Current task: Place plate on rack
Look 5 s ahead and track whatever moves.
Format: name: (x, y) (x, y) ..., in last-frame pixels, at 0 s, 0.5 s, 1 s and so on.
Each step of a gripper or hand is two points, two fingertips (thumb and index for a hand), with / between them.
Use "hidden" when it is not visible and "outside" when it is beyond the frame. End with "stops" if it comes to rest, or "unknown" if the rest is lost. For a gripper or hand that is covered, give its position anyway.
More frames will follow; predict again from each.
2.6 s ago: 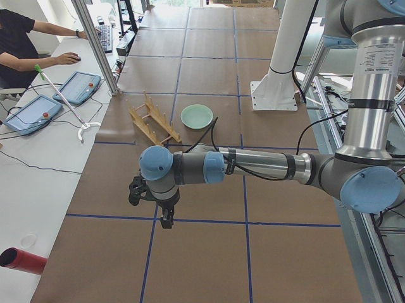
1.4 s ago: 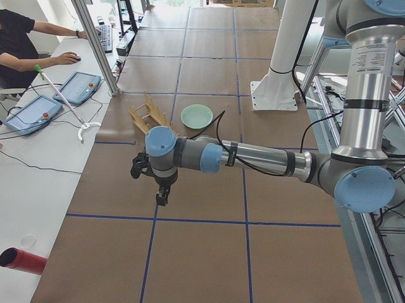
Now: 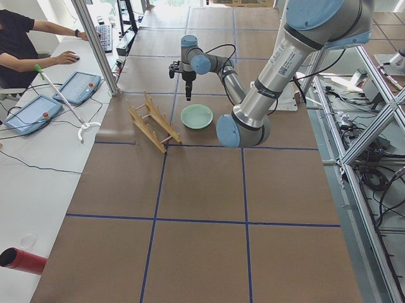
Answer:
pale green plate: (197, 116) (197, 116) (197, 116) (197, 116) (193, 112) (188, 108) (169, 96) (151, 84) (135, 75) (135, 79) (135, 83)
hand in image (person's right) on the left: (70, 56)/(78, 56) (70, 56)/(78, 56) (70, 56)/(78, 56) (70, 56)/(78, 56) (70, 56)/(78, 56) (68, 56)/(76, 57) (52, 58)/(59, 60) (36, 59)/(42, 63) (24, 61)/(29, 66) (31, 66)/(36, 70) (37, 71)/(42, 74)
hand in image (person's left) on the right: (92, 39)/(99, 36) (90, 41)/(97, 38) (89, 43)/(94, 41) (87, 45)/(92, 43) (87, 45)/(92, 43) (85, 46)/(90, 43) (69, 47)/(74, 48) (53, 49)/(59, 52) (40, 50)/(46, 55) outside outside
robot's left gripper: (189, 102)/(189, 92) (198, 108)/(200, 100) (200, 111)/(202, 105) (200, 111)/(201, 107) (200, 109)/(200, 109) (188, 94)/(188, 94) (164, 65)/(164, 64) (146, 55)/(146, 54) (133, 57)/(132, 56) (132, 61)/(132, 60) (136, 69)/(136, 68)

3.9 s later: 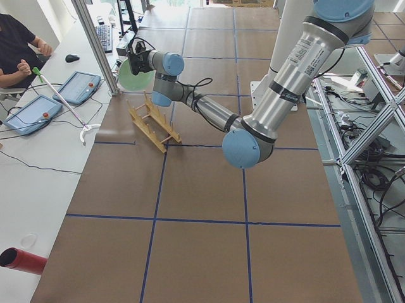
pale green plate: (135, 74) (135, 79) (135, 83) (135, 87) (137, 92) (138, 96) stops
hand in image (person's right) on the left: (23, 60)/(28, 65) (30, 65)/(35, 69) (36, 70)/(41, 73) (39, 72)/(45, 75) (40, 72)/(45, 75) (40, 72)/(45, 75) (40, 72)/(46, 74) (40, 72)/(46, 74) (38, 71)/(44, 74) (34, 71)/(40, 74) (31, 70)/(37, 74)
robot's left gripper: (134, 57)/(134, 56) (131, 59)/(130, 59) (136, 68)/(136, 68) (137, 71)/(137, 71) (138, 75)/(138, 75) (139, 81)/(139, 80) (141, 85)/(140, 85) (141, 87)/(140, 84) (137, 96)/(135, 78) (128, 135)/(131, 118) (121, 191)/(130, 174)

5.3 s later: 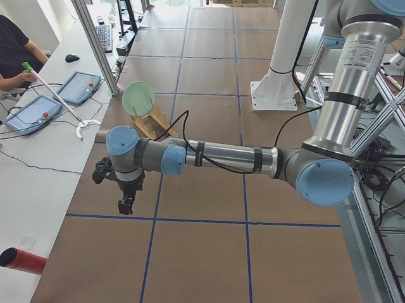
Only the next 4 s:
robot's left gripper: (129, 212)/(139, 191) (153, 217)/(159, 194) (160, 214)/(168, 191) (168, 220)/(174, 195) (167, 231)/(173, 206) (168, 234)/(172, 208) (170, 232)/(173, 207) (169, 230)/(172, 205) (168, 229)/(171, 204)

